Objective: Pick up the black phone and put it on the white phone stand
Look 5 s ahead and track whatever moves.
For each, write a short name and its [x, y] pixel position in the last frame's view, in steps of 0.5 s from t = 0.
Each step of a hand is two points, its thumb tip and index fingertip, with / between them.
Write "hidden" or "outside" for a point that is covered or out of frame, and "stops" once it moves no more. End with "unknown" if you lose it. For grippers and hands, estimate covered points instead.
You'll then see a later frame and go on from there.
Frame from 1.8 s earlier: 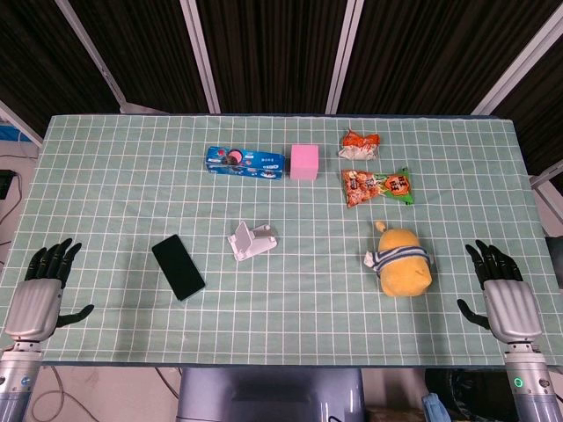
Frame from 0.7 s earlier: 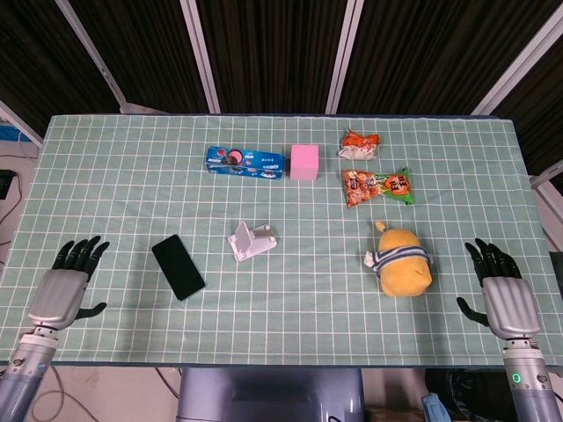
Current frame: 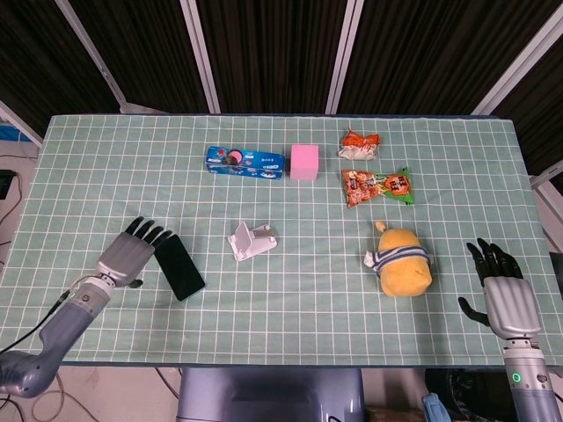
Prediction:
black phone: [179, 267] [179, 267] [179, 267] [179, 267] [179, 267] [179, 267] [180, 269] [180, 267] [182, 261] [191, 241] [208, 231]
left robot hand: [142, 282]/[172, 232] [155, 285]/[184, 242] [166, 287]/[195, 251] [168, 288]/[197, 253] [167, 288]/[196, 253] [168, 286]/[196, 255] [169, 286]/[196, 256] [169, 284]/[196, 253] [171, 279]/[199, 246] [187, 258]/[202, 221] [210, 249]/[209, 210]

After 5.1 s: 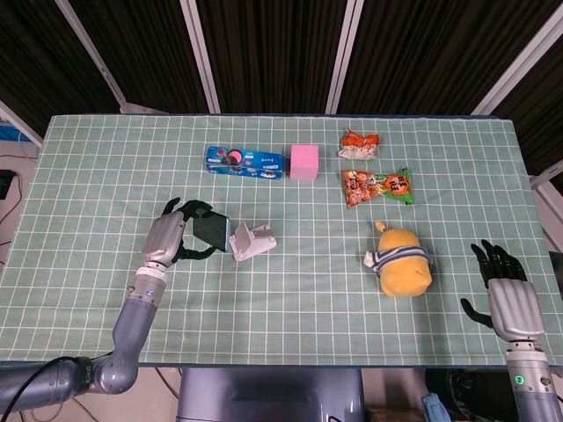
black phone: [211, 229] [221, 229] [230, 229] [238, 229] [240, 229] [240, 230] stops
left robot hand: [215, 248]/[211, 208] [226, 247]/[220, 211] [236, 247]/[230, 213] [242, 247]/[237, 216] [243, 247]/[237, 218] [243, 247]/[237, 218] [243, 248]/[236, 220] [242, 248]/[236, 221] stops

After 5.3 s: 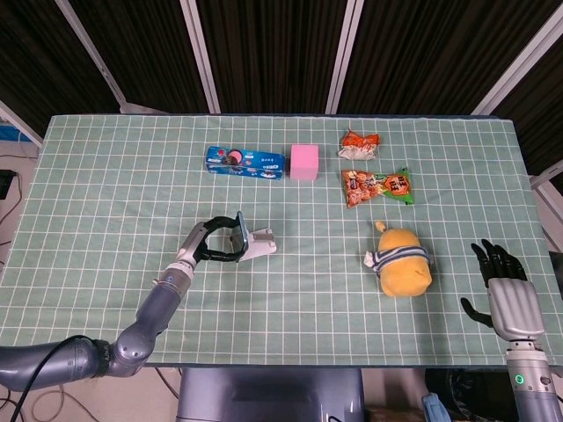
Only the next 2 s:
left robot hand: [244, 250]/[239, 222] [237, 249]/[237, 216] [238, 250]/[231, 212] [220, 256]/[210, 211] [192, 259]/[181, 210]

